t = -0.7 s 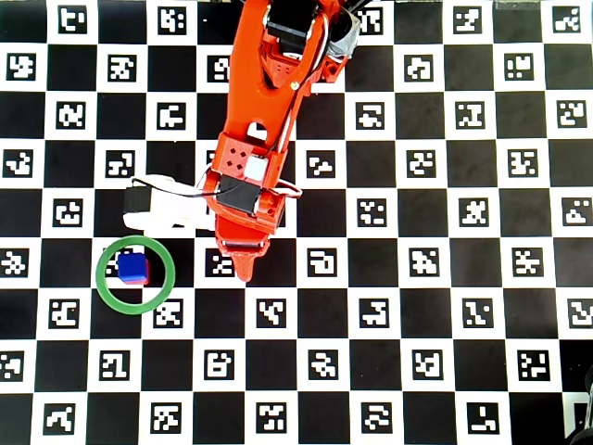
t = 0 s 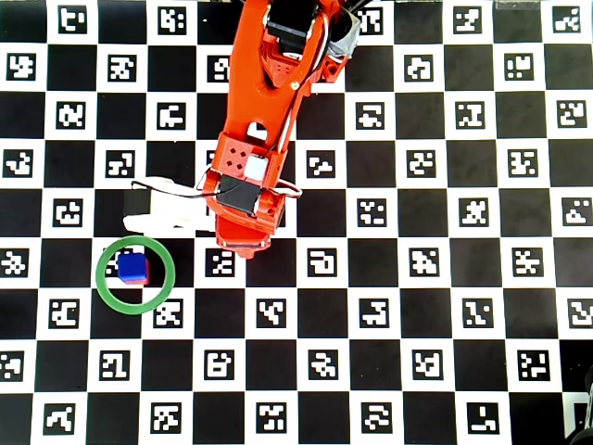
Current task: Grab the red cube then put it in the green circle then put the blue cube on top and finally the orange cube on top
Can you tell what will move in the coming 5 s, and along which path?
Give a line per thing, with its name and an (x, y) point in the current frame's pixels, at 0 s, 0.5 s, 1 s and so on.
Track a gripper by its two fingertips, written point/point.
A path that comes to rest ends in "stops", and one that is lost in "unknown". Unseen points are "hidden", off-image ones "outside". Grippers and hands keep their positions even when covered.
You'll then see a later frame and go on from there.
red robot gripper: (248, 258)/(252, 222) (251, 251)/(253, 222) (253, 241)/(254, 214) (233, 238)/(231, 210) (195, 256)/(191, 228) (158, 274)/(151, 246) (145, 282)/(138, 253) (143, 286)/(136, 258) (139, 285)/(133, 256) stops

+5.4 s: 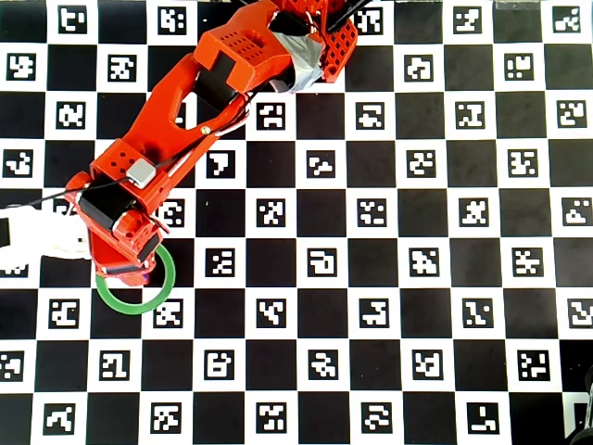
red robot gripper: (136, 285)/(131, 254) (133, 299)/(129, 253) (135, 306)/(129, 251) (143, 302)/(135, 242) (177, 254)/(167, 208) (217, 206)/(211, 190) (262, 184)/(256, 177) (294, 177)/(288, 172) (298, 175)/(290, 172) (301, 173)/(291, 172) (294, 167)/(289, 166)

